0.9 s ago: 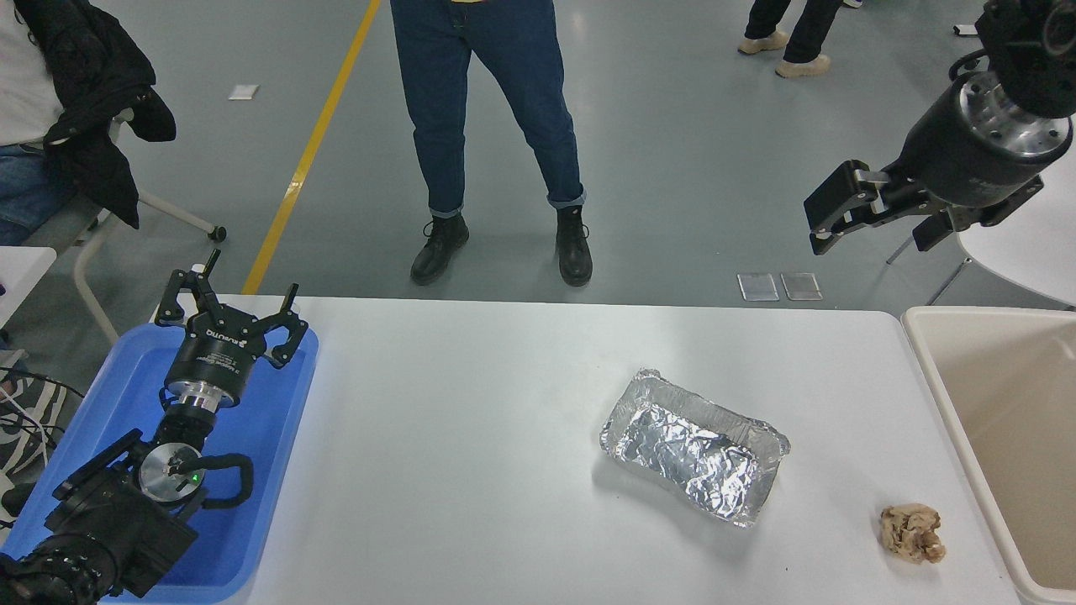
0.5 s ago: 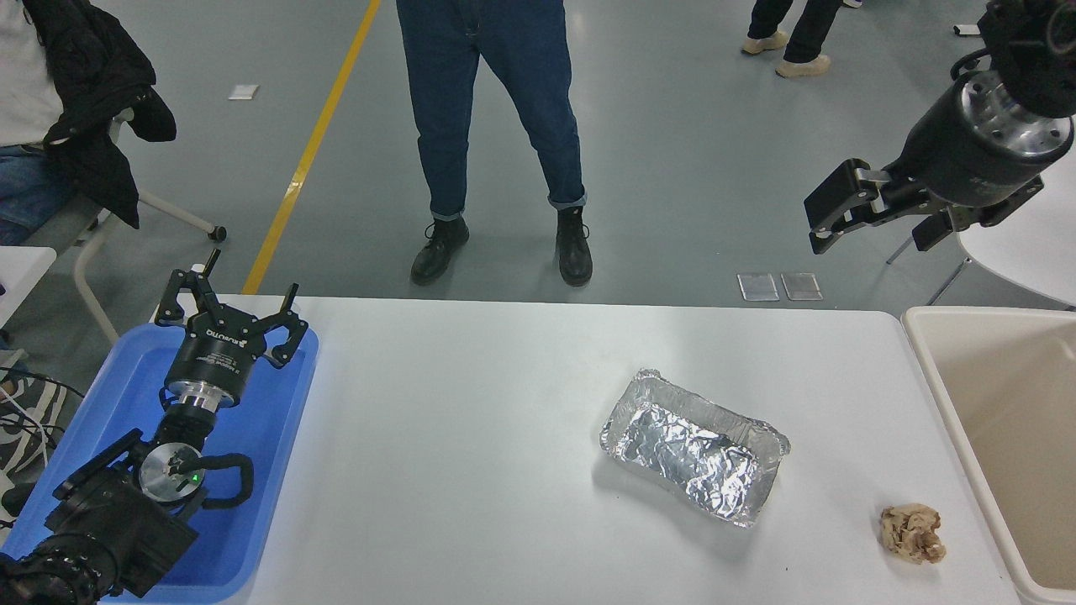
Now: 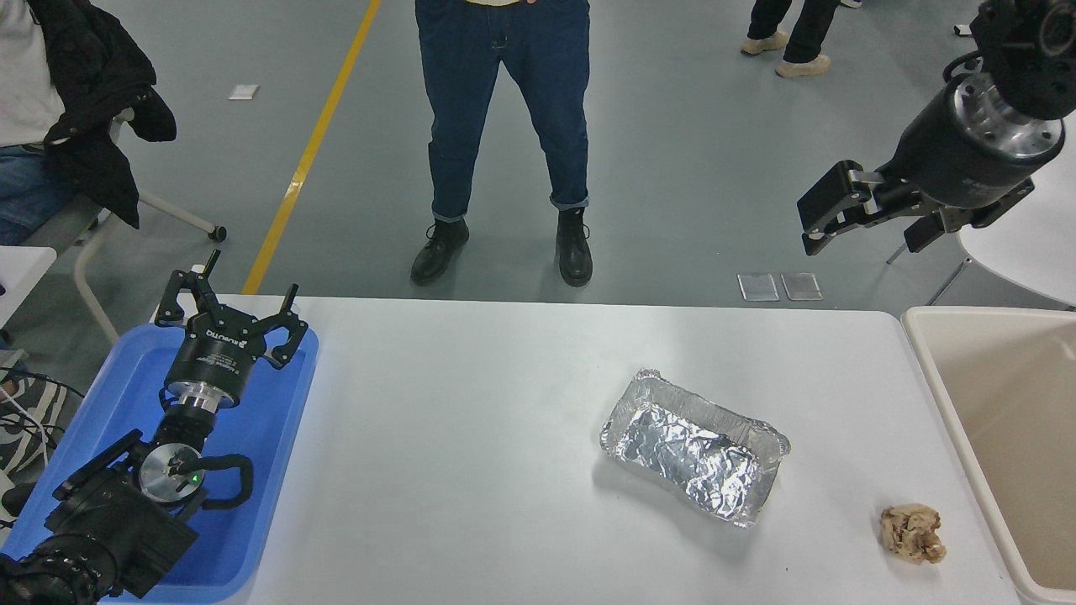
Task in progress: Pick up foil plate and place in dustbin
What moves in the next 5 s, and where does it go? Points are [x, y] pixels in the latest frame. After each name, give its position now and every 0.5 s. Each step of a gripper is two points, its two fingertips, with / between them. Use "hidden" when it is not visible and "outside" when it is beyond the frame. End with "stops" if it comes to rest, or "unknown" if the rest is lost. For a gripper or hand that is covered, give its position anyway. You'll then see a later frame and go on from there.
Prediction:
aluminium foil tray: [693, 447] [693, 447] [693, 447] [693, 447] [693, 447] [693, 447] [693, 447] [690, 445] [682, 447] [677, 449] [699, 349]
robot's right gripper: [816, 243]/[911, 241] [812, 261]/[905, 259] [775, 296]/[861, 297] [748, 360]/[826, 376] [761, 435]/[817, 456] [745, 462]/[798, 489] [742, 472]/[783, 501] [754, 498]/[754, 498] [751, 489]/[751, 489] [762, 487]/[762, 487] [794, 374]/[794, 374]

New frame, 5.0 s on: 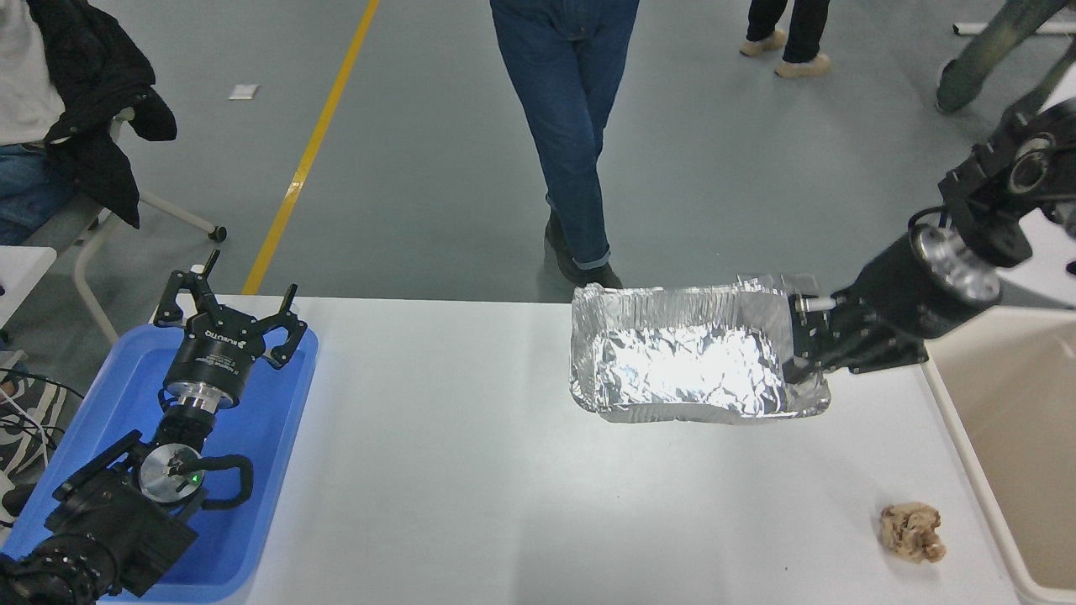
aluminium foil tray: [698, 351] [747, 262] [894, 267] [1045, 331] [1074, 372] [1074, 380] [1074, 406] [1047, 480] hidden hidden hidden
robot's right gripper: [793, 379]/[793, 379] [847, 278]/[847, 278] [998, 300]/[998, 300] outside outside outside outside outside outside outside [1025, 452]/outside

